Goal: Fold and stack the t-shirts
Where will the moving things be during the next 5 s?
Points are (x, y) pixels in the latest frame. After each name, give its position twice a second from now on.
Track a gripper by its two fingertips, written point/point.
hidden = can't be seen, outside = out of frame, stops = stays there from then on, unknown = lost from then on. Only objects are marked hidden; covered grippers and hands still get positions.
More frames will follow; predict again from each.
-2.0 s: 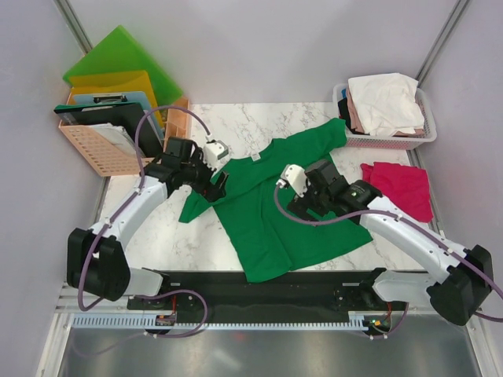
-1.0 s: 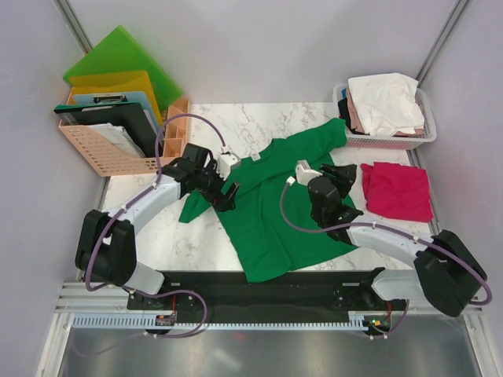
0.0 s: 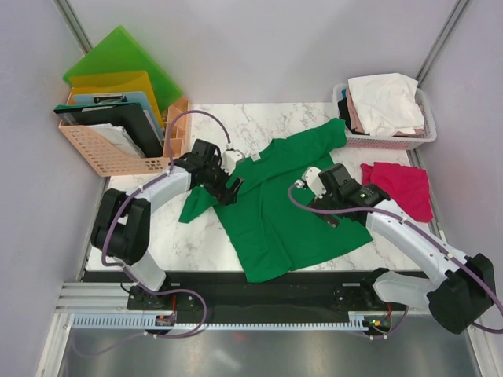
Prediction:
green t-shirt: (283, 204) (283, 204) (283, 204) (283, 203) (282, 199) (280, 194) (279, 191) (278, 189) (270, 186) (264, 190) (268, 192)
robot's left gripper: (221, 185)/(236, 200) (221, 167)/(238, 181) (215, 177)/(233, 190) (220, 184)/(238, 196) (225, 184)/(243, 195) (208, 180)/(229, 186) (208, 187)/(229, 193) stops
robot's right gripper: (331, 215)/(347, 193) (333, 227)/(349, 204) (319, 227)/(333, 206) (308, 228)/(321, 211) (307, 219)/(321, 203) (314, 207)/(329, 192) (312, 191)/(327, 177) (312, 188)/(327, 175) (289, 175)/(303, 161) (282, 184)/(294, 169) (314, 210)/(328, 196)

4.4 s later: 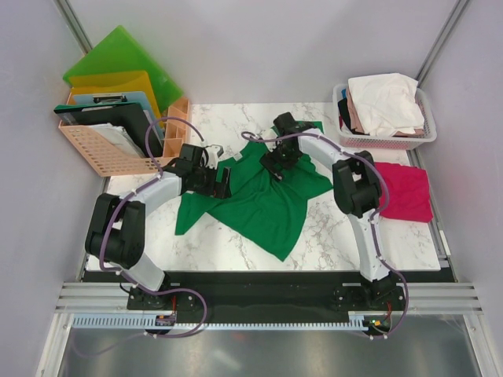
green t-shirt: (263, 189) (267, 192) (272, 194) (275, 196) (275, 196) (275, 196) (275, 196) (275, 196) (265, 195) (248, 195) (244, 199)
robot's left gripper: (210, 189)/(230, 195) (211, 190)/(231, 195) (212, 184)/(231, 193) (225, 164)/(225, 164) (235, 157)/(235, 157) (257, 134)/(257, 134) (275, 162)/(275, 162) (278, 166)/(278, 166) (255, 157)/(255, 157) (232, 169)/(232, 169) (223, 165)/(223, 165)
robot's right gripper: (277, 182)/(290, 166) (313, 207)/(327, 193) (315, 206)/(329, 191) (321, 199)/(338, 181) (326, 210)/(342, 193) (328, 210)/(345, 194) (328, 210)/(346, 194) (328, 215)/(346, 199) (330, 216)/(348, 200) (330, 216)/(348, 199) (326, 218)/(343, 202)

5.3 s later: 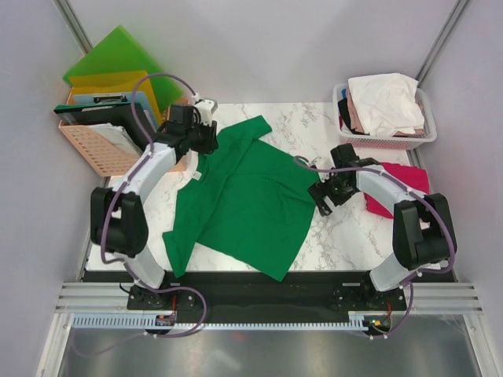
robot's left gripper: (210, 143)/(217, 146) (148, 144)/(171, 146) (142, 148)/(170, 152) (150, 159)/(177, 165) (152, 162)/(178, 168) (154, 164)/(179, 170) (156, 165)/(181, 171) (158, 165)/(182, 171) (191, 148)/(213, 159) (225, 127)/(243, 138) (221, 138)/(239, 148)
robot's right gripper: (321, 214)/(338, 199) (316, 179)/(338, 166) (324, 159)/(349, 148) (304, 182)/(323, 173) (315, 175)/(335, 170) (319, 178)/(337, 174) (323, 179)/(337, 176) (326, 178)/(326, 178) (325, 183)/(325, 183) (326, 185)/(326, 185) (325, 188)/(325, 188)

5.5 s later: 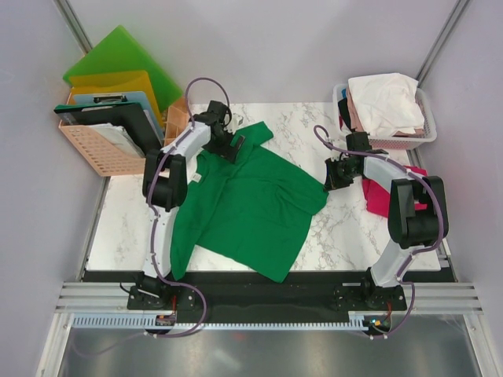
green t-shirt: (244, 203) (243, 213) (244, 220) (244, 220) (244, 220) (244, 220) (244, 220) (248, 212) (258, 191) (246, 180) (262, 183)
robot's left gripper: (215, 154)/(234, 163) (204, 197)/(223, 205) (191, 158)/(214, 171) (221, 139)/(239, 149) (226, 143)/(244, 150) (224, 155)/(242, 162) (233, 156)/(233, 156) (231, 159)/(231, 159) (183, 110)/(183, 110) (121, 142)/(121, 142) (117, 132)/(117, 132)
robot's right gripper: (325, 189)/(325, 189) (323, 190)/(323, 190) (323, 190)/(323, 190) (323, 192)/(323, 192) (323, 191)/(323, 191) (322, 191)/(322, 191) (322, 192)/(322, 192) (323, 192)/(323, 192) (345, 143)/(345, 143) (378, 125)/(378, 125) (405, 110)/(405, 110)

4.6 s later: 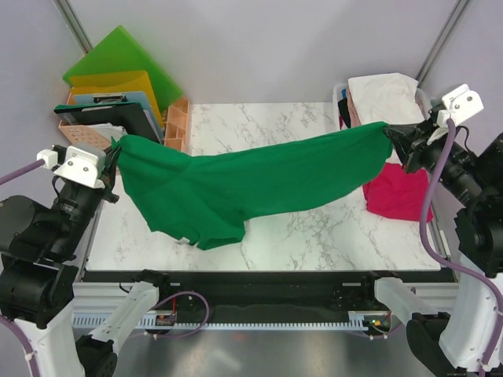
green t-shirt: (240, 181) (271, 185) (262, 183) (253, 194) (267, 198) (263, 180) (263, 174) stops
robot's left gripper: (120, 142)/(120, 142) (110, 125)/(110, 125) (94, 133)/(94, 133) (62, 156)/(62, 156) (123, 112)/(123, 112) (181, 104)/(181, 104) (193, 95)/(193, 95) (195, 97)/(195, 97) (175, 95)/(197, 104) (163, 101)/(188, 111) (192, 179)/(209, 191)
robot's right gripper: (386, 124)/(386, 124) (411, 110)/(411, 110) (429, 113)/(429, 113) (460, 130)/(460, 130) (397, 107)/(397, 107) (351, 102)/(351, 102) (328, 109)/(328, 109) (327, 106)/(327, 106) (315, 110)/(334, 104) (346, 104)/(370, 99) (345, 181)/(367, 170)

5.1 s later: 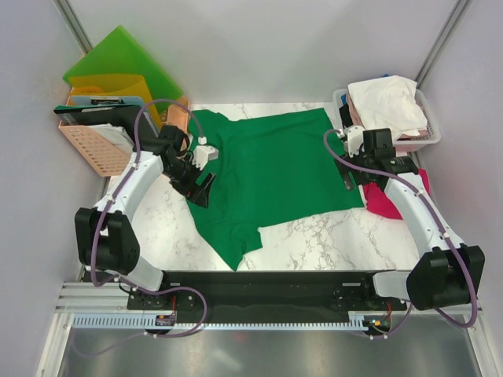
robot's left gripper: (191, 193)/(207, 205) (181, 215)/(196, 234) (212, 215)/(222, 239) (233, 233)/(237, 259) (237, 248)/(238, 272) (235, 261)/(235, 261) (223, 252)/(223, 252) (215, 251)/(215, 251) (205, 251)/(205, 251) (201, 248)/(202, 252) (197, 216)/(205, 235)
robot's right gripper: (345, 182)/(366, 171) (339, 189)/(359, 179) (335, 192)/(354, 183) (334, 194)/(353, 186) (335, 197)/(354, 189) (335, 197)/(354, 189) (336, 198)/(355, 189) (338, 199)/(357, 190) stops

